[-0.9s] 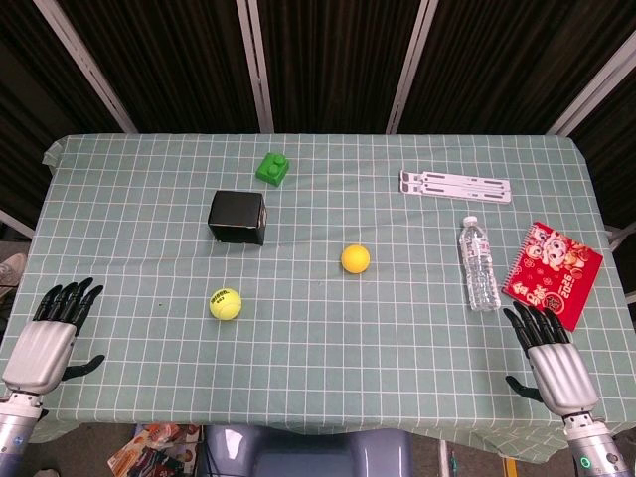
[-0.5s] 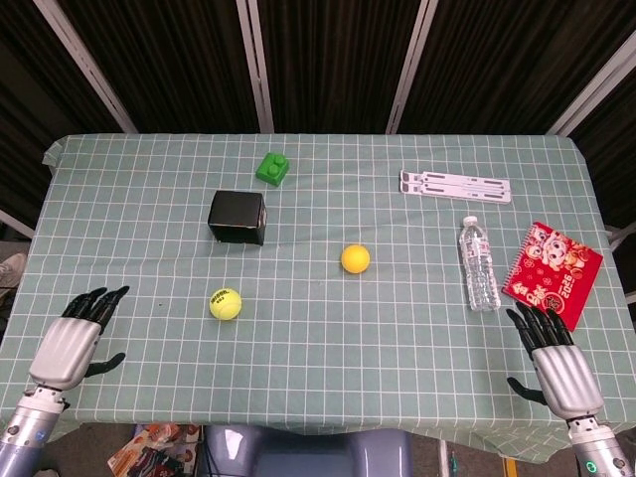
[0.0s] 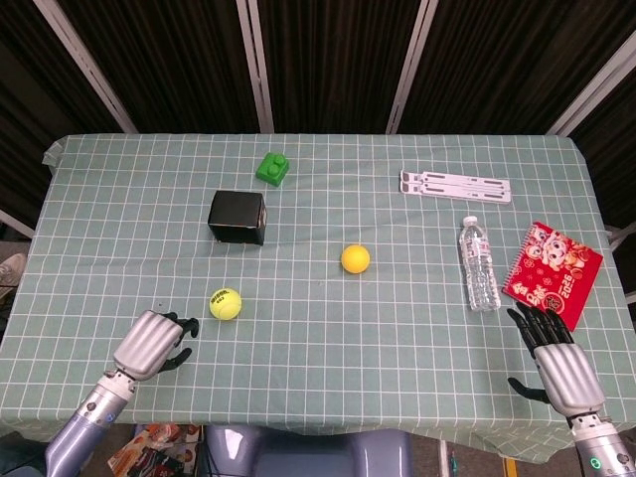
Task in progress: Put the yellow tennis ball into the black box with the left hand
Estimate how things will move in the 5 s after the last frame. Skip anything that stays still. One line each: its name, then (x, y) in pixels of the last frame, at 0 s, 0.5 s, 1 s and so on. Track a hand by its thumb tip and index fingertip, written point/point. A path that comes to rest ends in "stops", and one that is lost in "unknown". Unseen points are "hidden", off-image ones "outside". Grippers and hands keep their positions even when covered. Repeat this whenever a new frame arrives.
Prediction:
yellow tennis ball: (226, 304) (226, 304) (227, 300) (231, 292) (240, 280) (245, 260) (243, 255) (237, 245) (228, 240) (227, 239) (230, 231)
left robot hand: (191, 350)/(194, 336) (217, 357)/(222, 344) (222, 349)/(229, 333) (227, 342)/(237, 321) (234, 336)/(248, 304) (245, 328)/(261, 290) (251, 318)/(266, 276) (250, 305)/(262, 261) (237, 300)/(249, 253) (223, 296)/(235, 248) (224, 288)/(237, 240)
right robot hand: (509, 380)/(508, 309) (514, 379)/(515, 308) (517, 376)/(520, 306) (520, 373)/(524, 304) (521, 373)/(525, 303) (523, 373)/(527, 303) (525, 374)/(531, 305) (530, 375)/(538, 304) (534, 373)/(544, 302) stops

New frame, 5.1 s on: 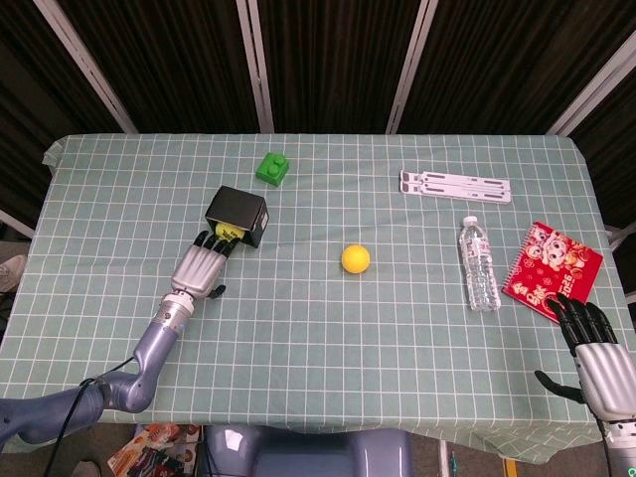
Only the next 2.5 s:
left robot hand: (225, 286)/(238, 238) (228, 292)/(237, 243) (239, 282)/(240, 235) (243, 284)/(242, 238) (234, 317)/(232, 262) (184, 344)/(170, 278)

